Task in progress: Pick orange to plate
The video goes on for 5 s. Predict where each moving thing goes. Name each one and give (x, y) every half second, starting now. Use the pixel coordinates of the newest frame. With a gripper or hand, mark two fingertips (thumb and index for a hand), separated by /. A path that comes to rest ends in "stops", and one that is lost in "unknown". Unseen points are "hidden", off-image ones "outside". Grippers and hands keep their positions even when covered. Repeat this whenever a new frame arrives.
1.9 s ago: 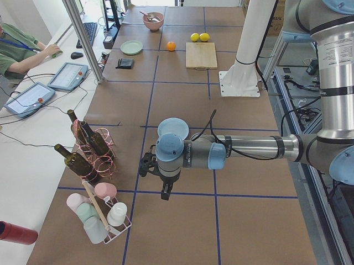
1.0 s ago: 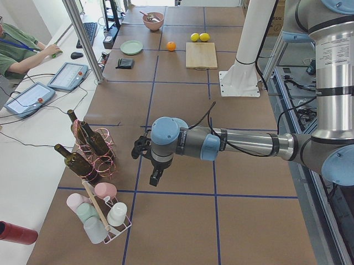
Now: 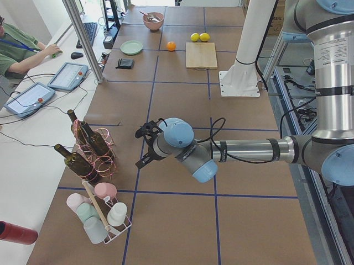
light blue plate: (173, 129) (173, 129) (173, 129) (173, 129) (173, 129) (171, 130) (170, 120) (169, 105) (166, 86) (166, 81) (167, 81)
robot's left gripper: (142, 164)/(157, 151) (151, 164)/(160, 149) (161, 154)/(166, 140) (168, 147)/(169, 138) (169, 147)/(170, 139) (168, 145)/(169, 140) (168, 138)/(168, 137) (164, 113)/(164, 112) (160, 92)/(161, 91) (164, 89)/(164, 89) (164, 90)/(164, 90)

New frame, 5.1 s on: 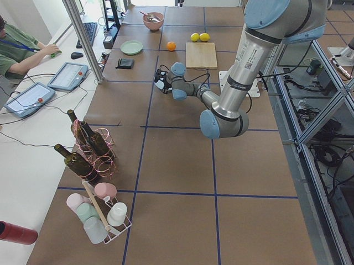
green-handled reacher stick: (64, 34) (64, 34) (64, 34) (64, 34) (64, 34) (64, 34) (64, 34) (64, 34) (55, 30) (44, 25) (28, 29)
hand on the left: (56, 47)/(60, 51) (56, 47)/(60, 51) (56, 47)/(60, 51) (56, 47)/(60, 51) (56, 47)/(60, 51) (56, 47)/(60, 51) (56, 47)/(60, 51) (56, 47)/(60, 51) (51, 43)/(57, 47) (45, 38)/(54, 43) (34, 38)/(42, 41)
robot's left gripper: (164, 90)/(164, 89) (164, 91)/(165, 86) (161, 91)/(165, 81) (150, 99)/(157, 89) (141, 144)/(150, 130) (145, 189)/(154, 170) (157, 197)/(164, 177) (157, 195)/(164, 176) stops
robot's right gripper: (182, 8)/(179, 5) (182, 9)/(179, 5) (181, 8)/(179, 5) (180, 7)/(177, 4) (176, 6)/(174, 3) (170, 10)/(168, 7) (167, 25)/(164, 21) (170, 40)/(167, 35) (172, 47)/(169, 41) (172, 48)/(170, 43) (173, 50)/(170, 44)

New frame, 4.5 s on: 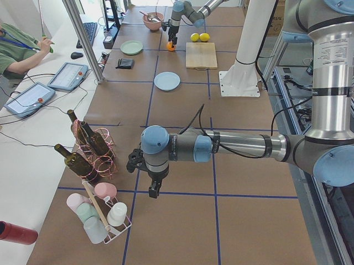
orange: (171, 46) (171, 47) (170, 48) (169, 56) (168, 64) (168, 71) (168, 76) (168, 78) stops
green-handled reacher stick: (43, 25) (27, 29) (12, 34) stops
hand on the left: (45, 38)/(54, 43) (33, 38)/(41, 41) (23, 39)/(30, 39) (26, 40)/(33, 42) (28, 41)/(36, 45) (33, 42)/(41, 45) (38, 42)/(45, 45) (37, 44)/(44, 48) stops
robot's right gripper: (172, 49)/(170, 43) (173, 50)/(170, 44) (172, 52)/(170, 47) (168, 53)/(166, 48) (167, 65)/(166, 59) (168, 78)/(168, 72) (167, 82)/(167, 75) (167, 83)/(167, 76) (165, 82)/(165, 73) (156, 54)/(156, 47) (154, 20)/(151, 14)

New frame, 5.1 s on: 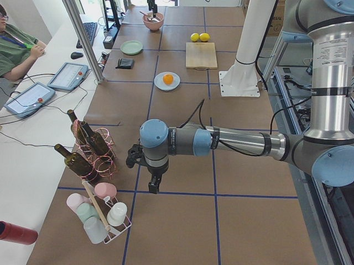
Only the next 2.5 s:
robot's left gripper: (156, 190)/(163, 170) (156, 188)/(163, 168) (156, 186)/(163, 167) (157, 187)/(164, 167) (161, 190)/(168, 170) (163, 191)/(169, 171)
robot's right gripper: (156, 15)/(152, 9) (170, 3)/outside (175, 4)/outside (175, 5)/(174, 1) stops

